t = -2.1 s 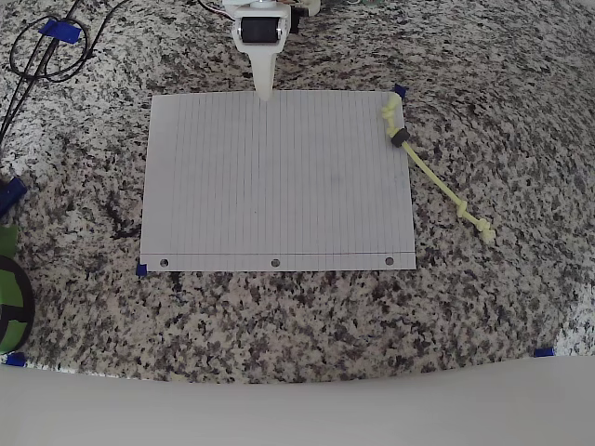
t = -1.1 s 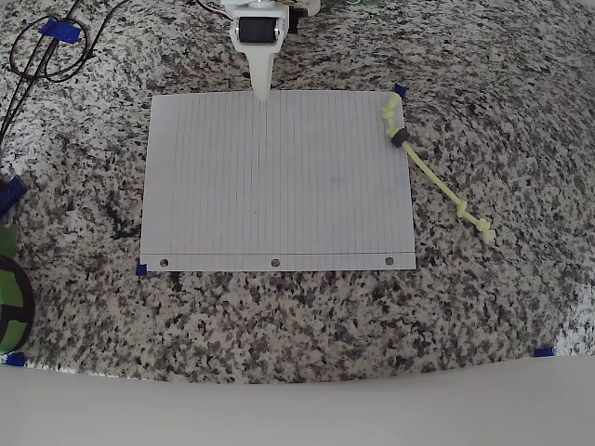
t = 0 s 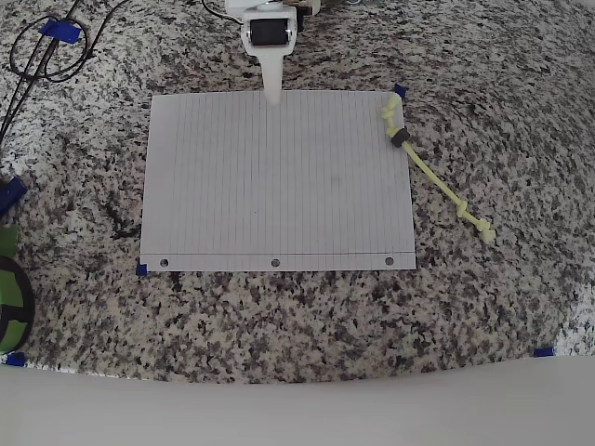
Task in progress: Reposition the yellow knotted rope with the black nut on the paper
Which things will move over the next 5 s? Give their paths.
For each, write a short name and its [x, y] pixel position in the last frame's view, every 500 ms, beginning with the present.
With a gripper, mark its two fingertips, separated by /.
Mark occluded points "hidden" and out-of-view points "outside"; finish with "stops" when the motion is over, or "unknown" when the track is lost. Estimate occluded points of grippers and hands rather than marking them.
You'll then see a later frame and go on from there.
yellow knotted rope with black nut: [429, 169] [429, 169] [429, 169] [429, 169] [429, 169] [429, 169] [429, 169] [429, 169] [429, 169] [427, 170] [408, 183]
white gripper with green fingers: [273, 101]/[273, 104] [304, 98]/[310, 103] [328, 104]/[340, 102] [343, 98]/[362, 96] [359, 103]/[381, 100] [375, 109]/[399, 104] [378, 113]/[402, 109] [378, 117]/[401, 114] [376, 120]/[398, 117] [374, 123]/[390, 120] [356, 131]/[374, 131]

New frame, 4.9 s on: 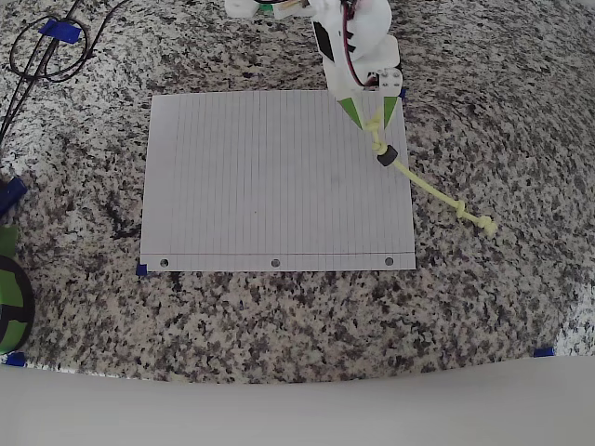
yellow knotted rope with black nut: [421, 180] [356, 196] [194, 170] [111, 108] [116, 76] [142, 87] [192, 108] [242, 129] [261, 131] [269, 132] [269, 132]
white gripper with green fingers: [365, 132]/[383, 131] [320, 128]/[338, 133] [197, 105]/[198, 110] [123, 64]/[118, 64] [122, 54]/[117, 53] [157, 62]/[155, 63] [221, 79]/[227, 81] [284, 95]/[298, 98] [313, 95]/[331, 96] [311, 98]/[352, 102] [231, 109]/[243, 119]

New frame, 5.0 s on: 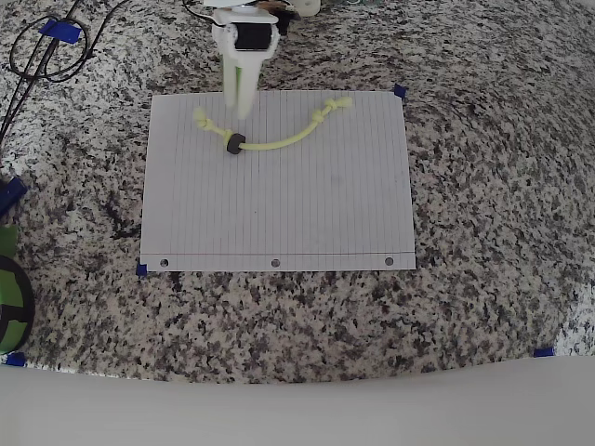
yellow knotted rope with black nut: [269, 132] [269, 132] [269, 132] [269, 132] [269, 132] [269, 132] [268, 129] [255, 129] [169, 83] [124, 91] [132, 103]
white gripper with green fingers: [231, 109]/[243, 119] [217, 103]/[214, 114] [215, 114]/[212, 128] [210, 117]/[206, 132] [205, 120]/[201, 136] [205, 123]/[202, 139] [203, 125]/[200, 135] [188, 122]/[184, 131] [144, 37]/[138, 39] [105, 45]/[98, 45] [112, 57]/[105, 57]

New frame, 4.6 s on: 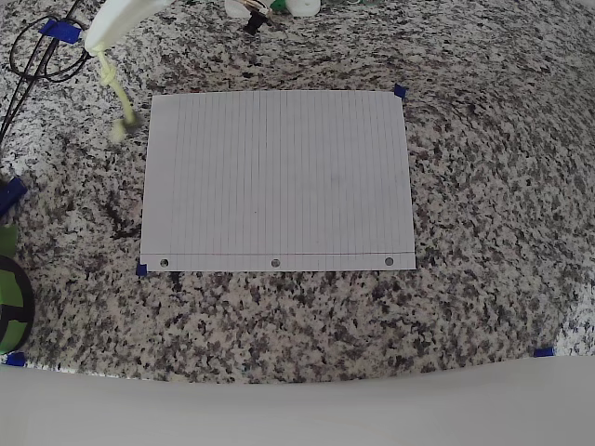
yellow knotted rope with black nut: [117, 95] [136, 105] [169, 118] [226, 135] [251, 142] [263, 145] [275, 149] stops
white gripper with green fingers: [98, 51]/[90, 51] [115, 58]/[108, 59] [151, 75]/[146, 78] [242, 105]/[251, 110] [278, 115]/[296, 120] [280, 118]/[303, 121] [282, 120]/[309, 122] [262, 115]/[277, 117] [247, 103]/[254, 107] [252, 98]/[255, 102] [268, 97]/[268, 100]

